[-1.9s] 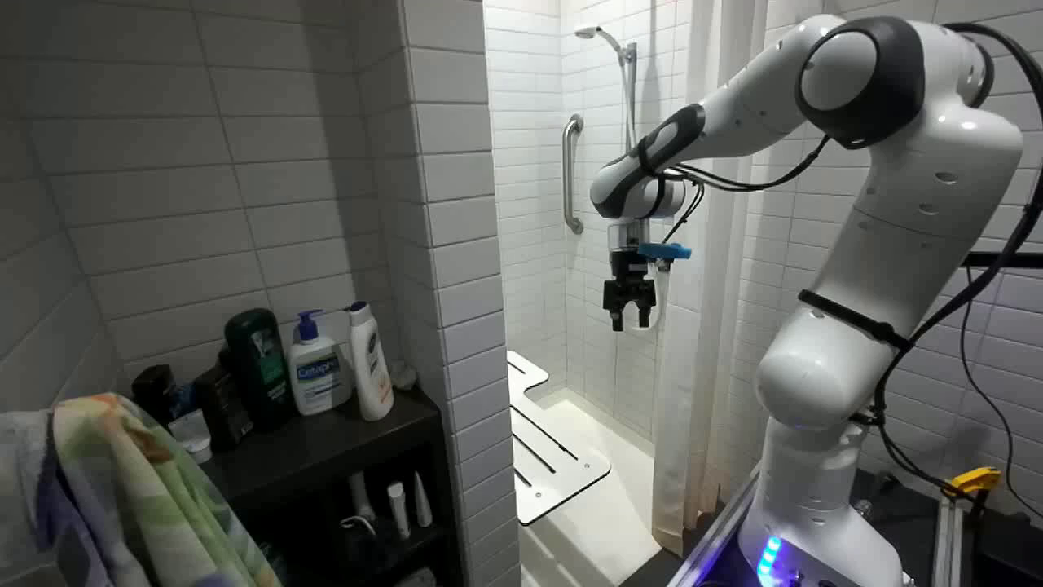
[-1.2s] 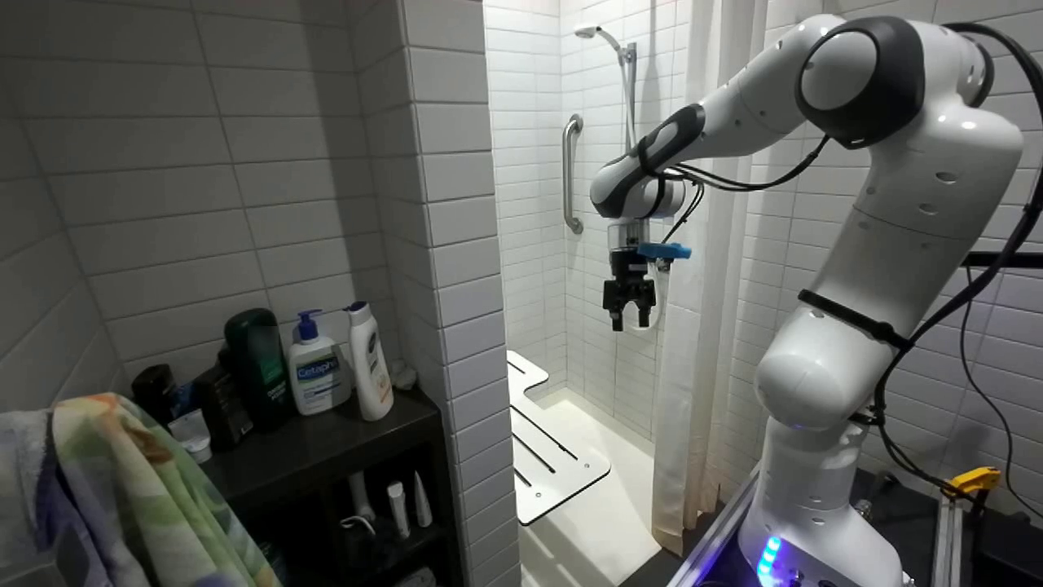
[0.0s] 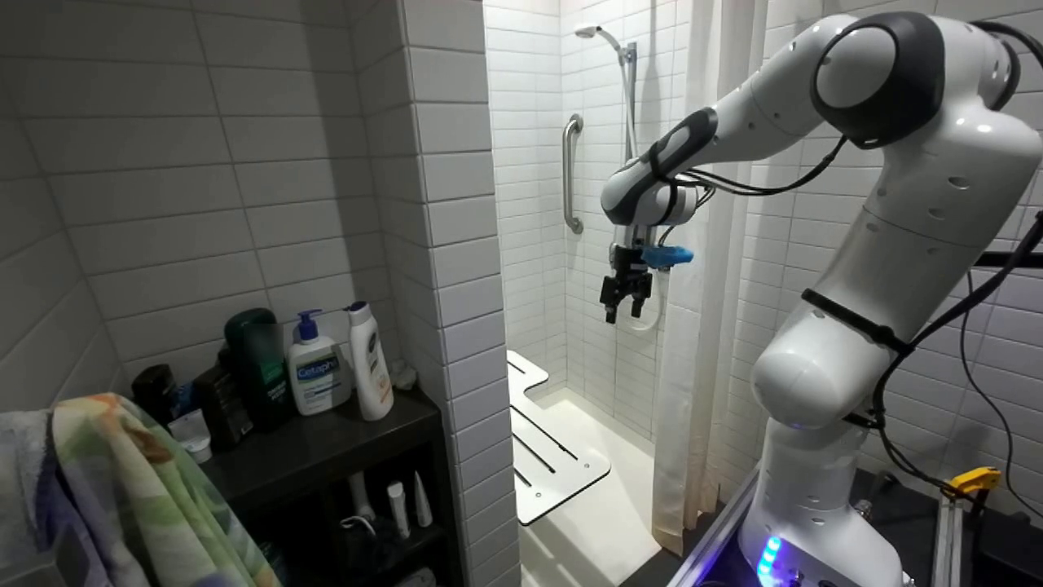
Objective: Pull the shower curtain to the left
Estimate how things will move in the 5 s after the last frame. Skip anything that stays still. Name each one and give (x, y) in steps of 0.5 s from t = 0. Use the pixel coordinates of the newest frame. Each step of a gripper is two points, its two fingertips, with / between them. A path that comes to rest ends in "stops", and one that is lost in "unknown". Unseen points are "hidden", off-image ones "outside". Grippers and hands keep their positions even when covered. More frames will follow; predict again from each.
gripper: (634, 318)/(611, 324) (639, 294)/(615, 302) (644, 272)/(619, 283) (648, 274)/(623, 285) (648, 272)/(623, 282) (678, 247)/(648, 254) (709, 235)/(675, 243) (717, 225)/(683, 234) (720, 212)/(686, 221) (729, 208)/(695, 215) (714, 215)/(692, 218)

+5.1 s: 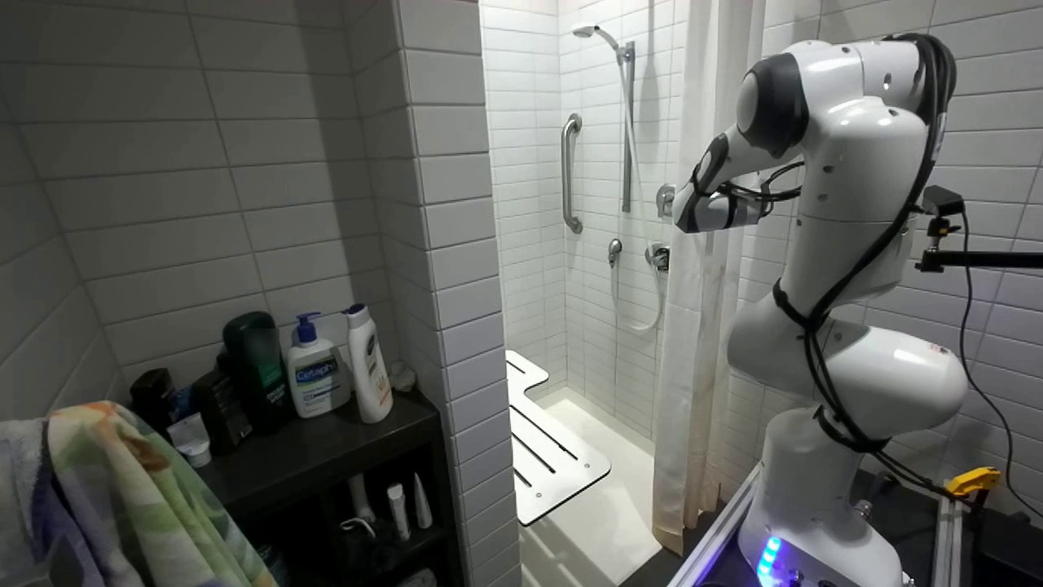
white shower curtain: (706, 266) (701, 266) (692, 266) (683, 266) (673, 267) (667, 269) (657, 269) (648, 271) (640, 274) (627, 274) (618, 274)
gripper: (711, 216)/(692, 219) (678, 223)/(678, 223) (649, 223)/(648, 223) (623, 229)/(622, 229) (601, 236)/(601, 237) (590, 242)/(590, 242) (570, 249)/(570, 249) (546, 255)/(546, 255) (533, 261)/(532, 262) (516, 269)/(516, 270) (508, 276)/(508, 276)

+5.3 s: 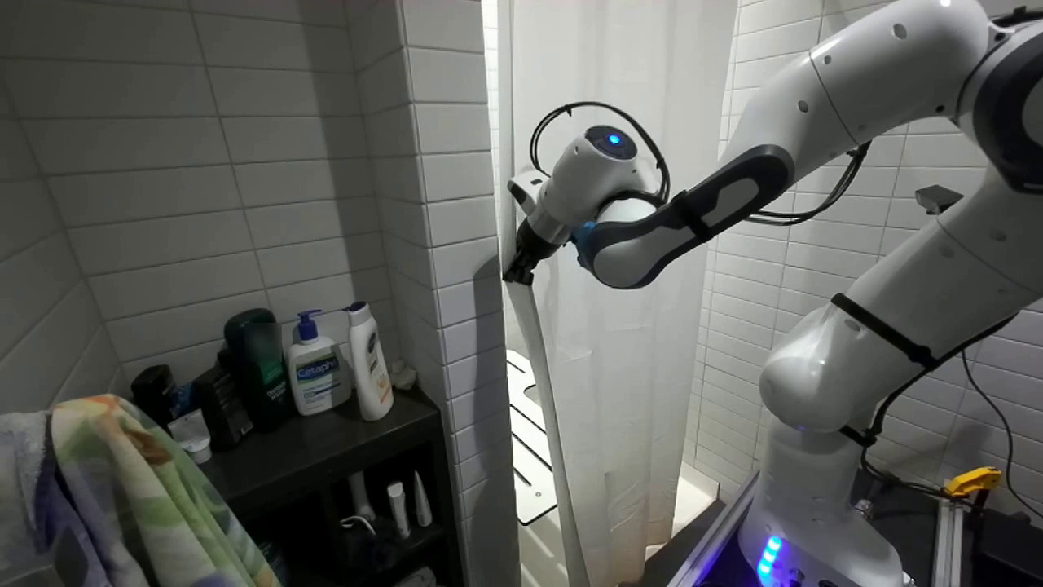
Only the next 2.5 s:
gripper: (506, 279)/(506, 279) (510, 280)/(510, 281) (536, 309)/(536, 328) (563, 295)/(560, 325) (640, 283)/(632, 308) (684, 280)/(665, 297)

